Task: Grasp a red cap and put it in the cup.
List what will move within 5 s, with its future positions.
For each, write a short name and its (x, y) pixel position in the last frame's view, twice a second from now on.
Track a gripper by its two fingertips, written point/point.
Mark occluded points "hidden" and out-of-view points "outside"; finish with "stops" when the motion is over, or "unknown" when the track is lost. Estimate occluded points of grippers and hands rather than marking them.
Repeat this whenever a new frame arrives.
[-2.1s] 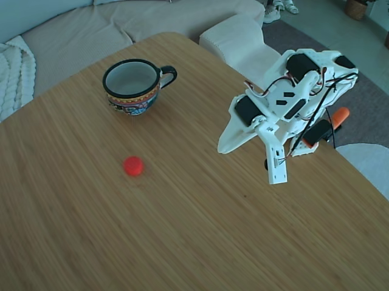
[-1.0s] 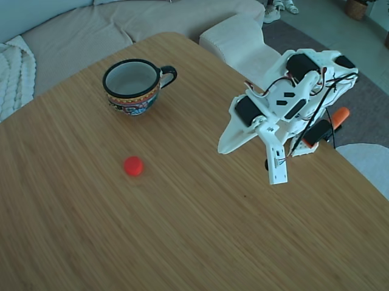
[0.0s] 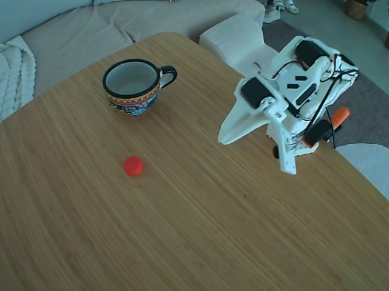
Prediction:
gripper: (222, 143)/(222, 143) (226, 137)/(226, 137) (196, 152)/(196, 152) (165, 147)/(165, 147) (148, 161)/(148, 161) (143, 161)/(105, 160) (141, 164)/(97, 164) (142, 161)/(100, 161) (154, 160)/(113, 162) (158, 168)/(117, 173) (157, 174)/(114, 181)

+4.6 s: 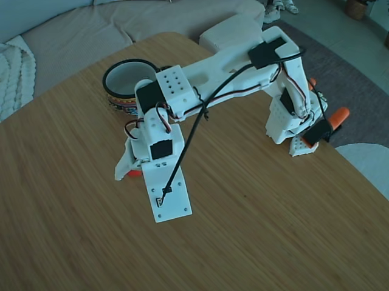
red cap: (133, 166) (133, 166) (133, 166) hidden hidden (133, 166) hidden hidden hidden hidden (102, 122)
gripper: (161, 174)/(119, 181) (155, 172)/(113, 178) (150, 172)/(109, 178) (145, 162)/(104, 164) (145, 163)/(104, 166) (147, 164)/(106, 167) (150, 166)/(111, 169) (147, 167)/(134, 168) (144, 163)/(131, 164) (127, 153)/(111, 153) (109, 123)/(94, 120)

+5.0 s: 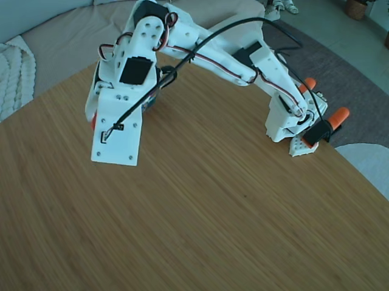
gripper: (110, 128)/(94, 125) (110, 73)/(98, 67) (117, 52)/(107, 44) (120, 65)/(110, 59) (126, 64)/(116, 58) (135, 71)/(124, 66) (134, 75)/(123, 70) (131, 79)/(108, 69) (130, 81)/(101, 69) (109, 85)/(78, 70) (97, 91)/(61, 74)

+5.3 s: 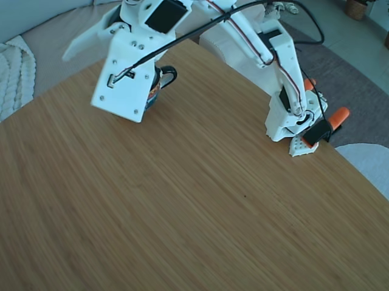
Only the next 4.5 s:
gripper: (105, 81)/(67, 61) (142, 104)/(98, 93) (179, 116)/(136, 111) (192, 133)/(154, 129) (207, 144)/(176, 141) (214, 154)/(186, 151) (219, 154)/(215, 154) (226, 149)/(226, 149) stops

